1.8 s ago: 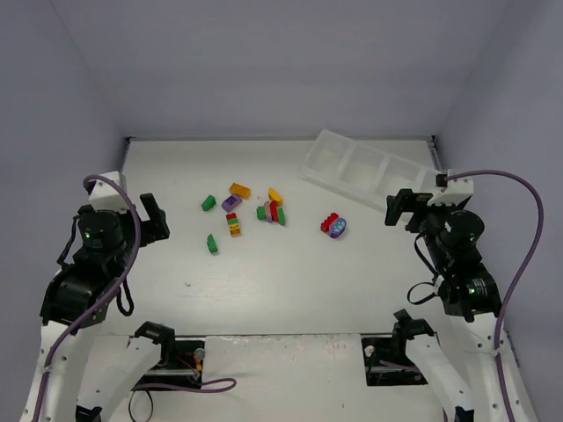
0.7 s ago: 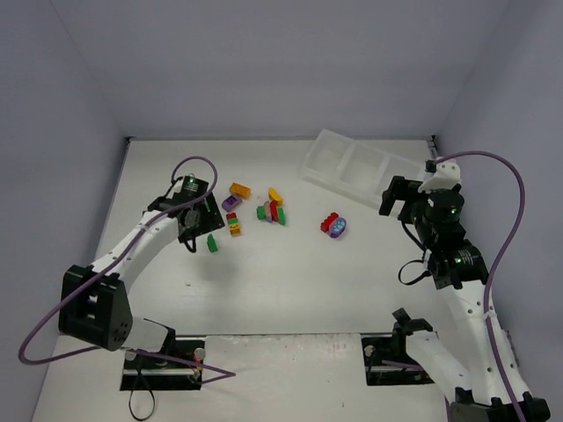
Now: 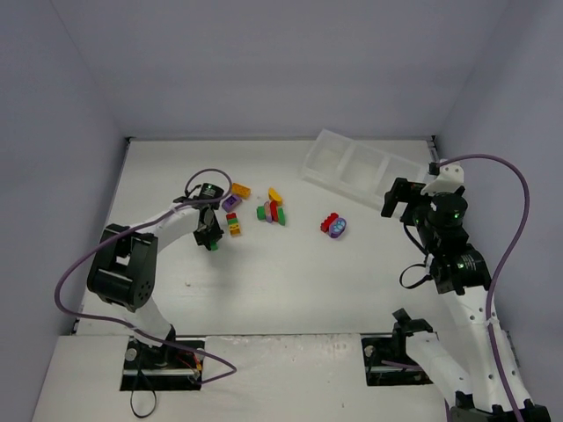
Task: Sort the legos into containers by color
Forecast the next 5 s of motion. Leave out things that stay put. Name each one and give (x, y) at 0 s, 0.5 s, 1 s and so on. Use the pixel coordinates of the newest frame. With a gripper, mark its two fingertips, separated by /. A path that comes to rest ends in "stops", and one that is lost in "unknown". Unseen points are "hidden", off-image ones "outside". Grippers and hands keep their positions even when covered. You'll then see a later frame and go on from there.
green lego brick: (212, 244) hidden hidden hidden hidden (324, 164) (324, 164) (324, 164) (324, 164) hidden hidden
green lego brick: hidden (208, 203) hidden hidden (208, 203) (208, 203) (212, 198) (223, 180) (234, 162) (268, 154) (317, 152)
robot's left gripper: (211, 243)/(214, 242) (255, 166)/(259, 165) (311, 149)/(314, 150) (327, 150)/(331, 151) (310, 151)/(326, 156) (210, 149)/(229, 149) (195, 200)/(211, 201) (203, 207)/(213, 208) (215, 189)/(217, 189) (293, 136)/(295, 137) (329, 157)/(331, 158)
robot's right gripper: (386, 194)/(421, 198) (386, 197)/(422, 200) (381, 198)/(416, 201) (373, 201)/(406, 202) (369, 207)/(402, 207) stops

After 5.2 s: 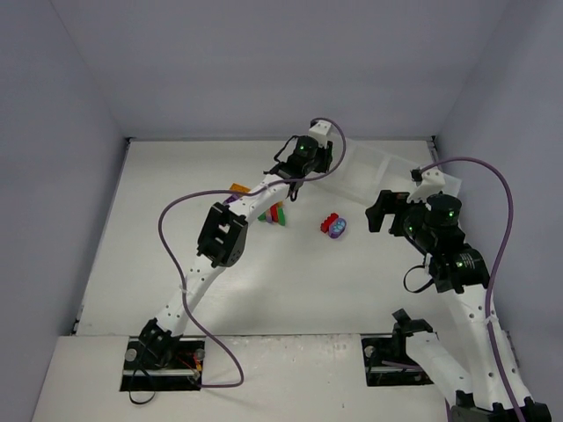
yellow curved lego: (275, 196) (275, 196) (275, 196) (275, 196) (276, 196) (280, 193) (306, 189) (341, 183) (366, 179) hidden hidden
robot's left gripper: (325, 156)/(331, 158) (308, 155)/(324, 158) (225, 162)/(250, 158) (179, 202)/(204, 195) (181, 216)/(206, 209) (181, 221)/(205, 215) (183, 222)/(208, 216) (185, 222)/(209, 217) (198, 209)/(221, 209) (225, 200)/(241, 204) (232, 204)/(236, 206)
robot's right gripper: (366, 211)/(398, 210) (363, 212)/(395, 210) (343, 210)/(367, 208) (285, 187)/(306, 184) (266, 194)/(281, 190) (272, 191)/(276, 190) (337, 143)/(342, 143) (356, 162)/(362, 163) (347, 160)/(362, 162) (325, 169)/(340, 170) (322, 176)/(338, 176)

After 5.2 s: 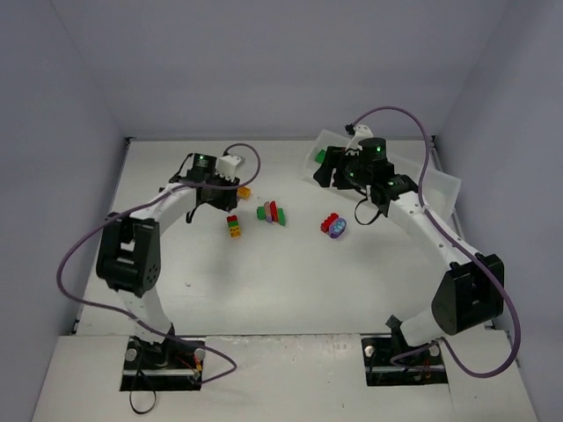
purple lego brick: hidden hidden (275, 184) (279, 186) hidden (371, 179) (394, 191) (387, 185) (387, 185) hidden hidden
robot's left gripper: (232, 203)/(236, 205) (264, 184)/(268, 189) (271, 186)/(275, 191) (278, 184)/(281, 189) (265, 173)/(283, 193) (221, 180)/(247, 186) (216, 190)/(241, 192) (222, 184)/(246, 189) (232, 191)/(253, 198) (238, 193)/(249, 197) (247, 178)/(258, 187)
robot's right gripper: (314, 176)/(329, 176) (284, 173)/(296, 174) (273, 177)/(285, 178) (274, 183)/(280, 183) (287, 180)/(291, 180) (391, 176)/(395, 179) (393, 181)/(406, 190) (389, 163)/(404, 173) (371, 173)/(388, 181) (362, 177)/(379, 184) (322, 165)/(337, 168)

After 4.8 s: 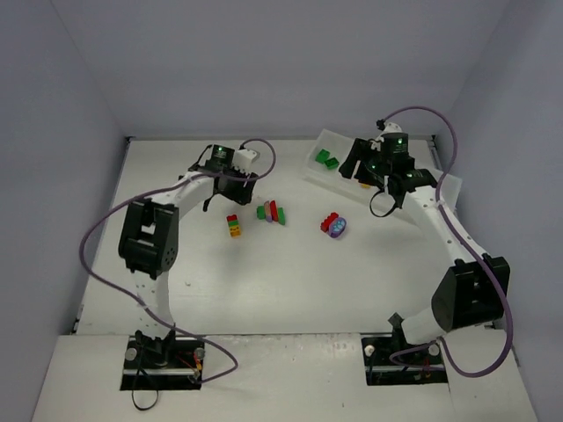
long orange-yellow lego brick: hidden (273, 178) (279, 184) (284, 180) (316, 170) (363, 176) (355, 181) stops
small red lego brick: (231, 218) (231, 218) (231, 218) (231, 218) (231, 218) (231, 218) hidden hidden hidden hidden (253, 182)
small green lego brick: (233, 223) (233, 223) (233, 223) (233, 223) (233, 223) (233, 223) hidden (233, 223) hidden hidden (252, 189)
robot's left gripper: (238, 194)/(250, 200) (271, 178)/(280, 191) (274, 180)/(283, 193) (274, 178)/(283, 191) (251, 178)/(274, 193) (218, 205)/(246, 207) (213, 220)/(240, 217) (221, 225)/(244, 223) (226, 231)/(242, 230) (232, 231)/(238, 231) (246, 192)/(251, 195)
robot's right gripper: (340, 170)/(356, 174) (289, 171)/(302, 172) (273, 178)/(284, 178) (275, 184)/(277, 184) (326, 166)/(330, 167) (361, 164)/(365, 166) (350, 165)/(370, 171) (358, 146)/(380, 153) (353, 168)/(374, 174) (344, 170)/(363, 174) (295, 174)/(310, 174)

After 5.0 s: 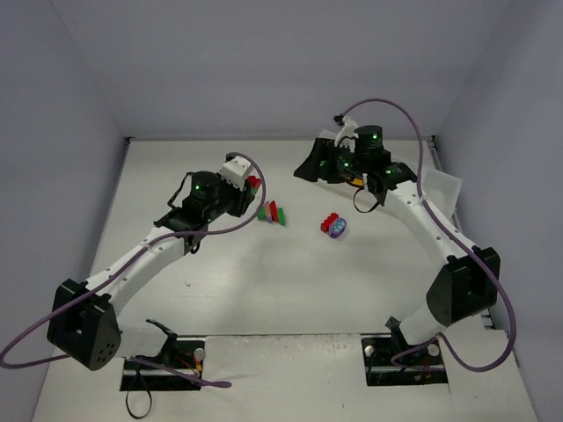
small red lego brick: (253, 182) (266, 182) hidden hidden hidden hidden hidden (423, 210) (423, 210) hidden (423, 210)
small green lego brick: (252, 189) (261, 188) (266, 192) (269, 196) (271, 206) (264, 211) (261, 206) (260, 206) (264, 207) (270, 202) hidden
robot's left gripper: (246, 192)/(252, 195) (259, 190)/(264, 195) (266, 191)/(271, 196) (268, 196)/(272, 201) (265, 213)/(269, 218) (260, 214)/(264, 218) (257, 209)/(262, 213) (257, 209)/(262, 213) (261, 209)/(265, 213) (266, 204)/(270, 209) (269, 202)/(274, 207)
robot's right gripper: (295, 174)/(310, 174) (270, 184)/(284, 184) (265, 187)/(273, 187) (268, 190)/(274, 190) (288, 180)/(294, 180) (371, 166)/(378, 169) (433, 186)/(439, 190) (420, 190)/(436, 198) (364, 155)/(382, 161) (287, 178)/(301, 178) (266, 198)/(278, 197)

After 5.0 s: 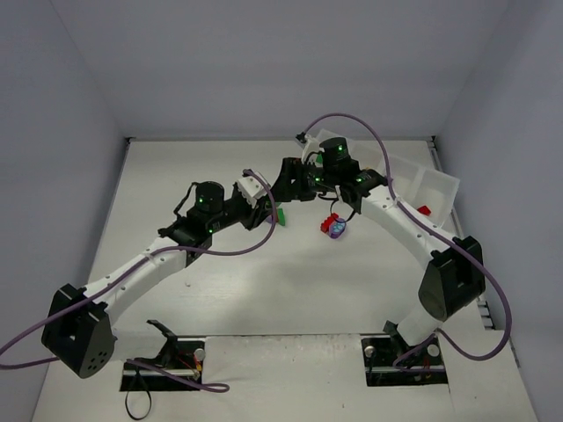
small green lego brick: hidden hidden hidden hidden hidden (300, 158) (313, 142) hidden (318, 164) (318, 164) hidden
small yellow lego block: hidden hidden (270, 208) (271, 207) (269, 209) (264, 213) (258, 219) (255, 215) (255, 212) (264, 207) hidden
robot's left gripper: (269, 202)/(274, 207) (271, 201)/(275, 206) (269, 199)/(276, 208) (270, 201)/(275, 206) (272, 201)/(276, 206) (262, 219)/(266, 224) (257, 216)/(262, 221) (255, 216)/(260, 220) (258, 212)/(263, 216) (265, 202)/(269, 207) (267, 198)/(271, 204)
robot's right gripper: (266, 198)/(278, 197) (268, 202)/(273, 201) (267, 200)/(272, 200) (266, 201)/(271, 200) (271, 199)/(276, 198) (309, 145)/(315, 145) (311, 145)/(318, 145) (313, 156)/(323, 156) (305, 151)/(320, 151) (272, 184)/(282, 182) (264, 202)/(273, 199)

